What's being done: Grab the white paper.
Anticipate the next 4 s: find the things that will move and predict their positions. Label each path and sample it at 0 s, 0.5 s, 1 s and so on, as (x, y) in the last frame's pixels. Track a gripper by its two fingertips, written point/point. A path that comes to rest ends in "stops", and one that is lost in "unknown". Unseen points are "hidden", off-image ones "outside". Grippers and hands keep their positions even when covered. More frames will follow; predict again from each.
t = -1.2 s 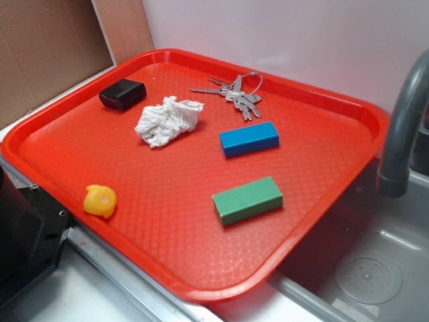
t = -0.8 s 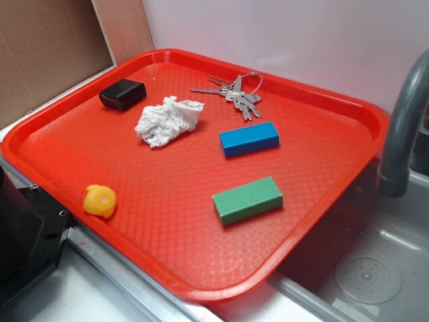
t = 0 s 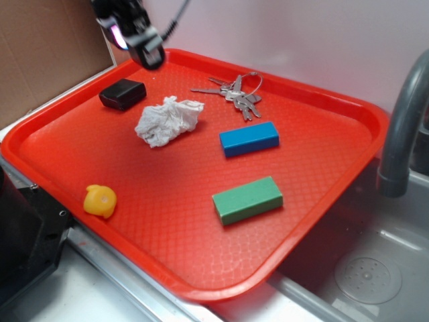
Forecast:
crumpled white paper: (168, 121) (168, 121) (168, 121) (169, 123) (157, 121) (118, 87) (77, 38) (61, 6) (59, 3)
black robot gripper: (155, 67)/(131, 37) (167, 128)/(142, 94) (152, 134)/(130, 101) (175, 146)/(152, 112) (168, 143)/(154, 120) (134, 105)/(123, 90) (105, 70)/(94, 56) outside outside

